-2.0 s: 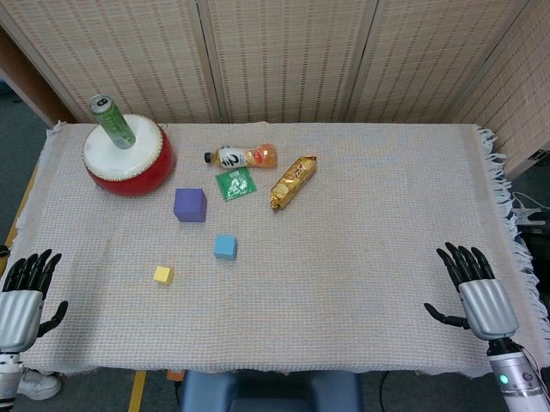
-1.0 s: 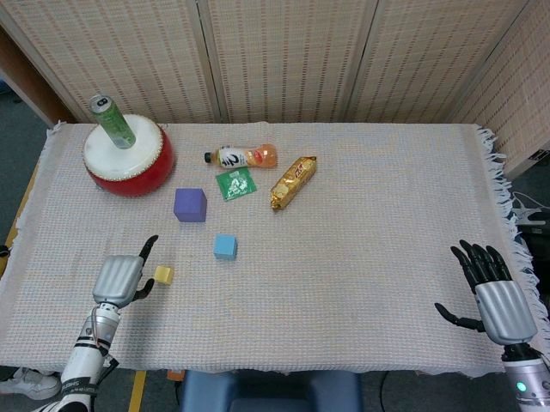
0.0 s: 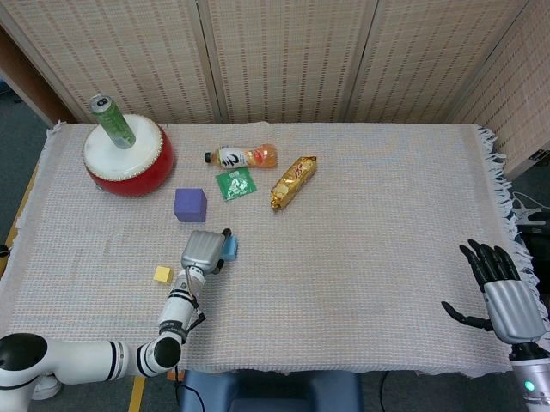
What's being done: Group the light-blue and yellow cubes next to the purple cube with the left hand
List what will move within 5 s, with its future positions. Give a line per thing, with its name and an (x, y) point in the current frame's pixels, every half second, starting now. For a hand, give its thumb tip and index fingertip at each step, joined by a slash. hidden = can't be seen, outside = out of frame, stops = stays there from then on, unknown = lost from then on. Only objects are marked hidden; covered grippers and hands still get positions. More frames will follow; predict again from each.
light-blue cube: (226, 248) (220, 243) (197, 236) (187, 236) (187, 235) (187, 235) (187, 235) (187, 234) (187, 231) stops
left robot hand: (222, 261)/(228, 232) (214, 254)/(220, 226) (193, 246)/(197, 220) (183, 245)/(188, 219) (185, 243)/(191, 215) (191, 255)/(198, 225) (179, 279)/(188, 245) (174, 276)/(185, 242) (173, 276)/(183, 239) (176, 274)/(187, 238) (178, 273)/(188, 237)

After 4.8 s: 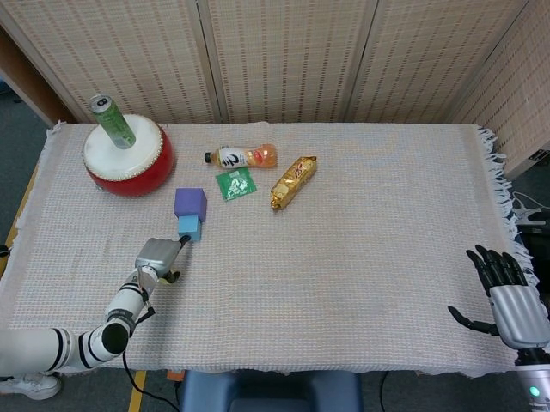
yellow cube: (165, 276) (165, 276) hidden hidden (164, 276) (164, 276) (167, 274) (187, 257) (196, 255) (193, 253) (192, 252)
left robot hand: (178, 273)/(188, 238) (177, 273)/(187, 236) (179, 277)/(190, 239) (175, 291)/(189, 251) (156, 288)/(166, 258) (157, 284)/(166, 259) (161, 281)/(168, 258) (181, 265)/(187, 242) (191, 262)/(197, 239) (188, 261)/(194, 238) (187, 267)/(195, 241)

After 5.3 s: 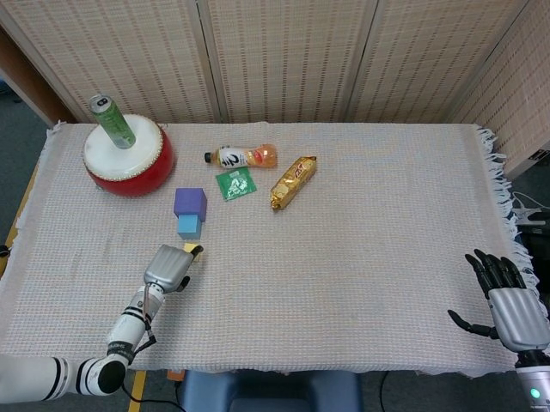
yellow cube: (192, 252) (190, 253) (190, 252) (190, 252) (191, 251) (191, 250) (192, 246) (188, 242) stops
left robot hand: (188, 278)/(201, 248) (180, 285)/(193, 254) (180, 288)/(195, 257) (175, 289)/(187, 262) (178, 287)/(191, 258) (180, 286)/(192, 257) (182, 284)/(193, 253) (179, 278)/(189, 249) (177, 277)/(187, 247) (180, 281)/(191, 252) (169, 286)/(183, 249)

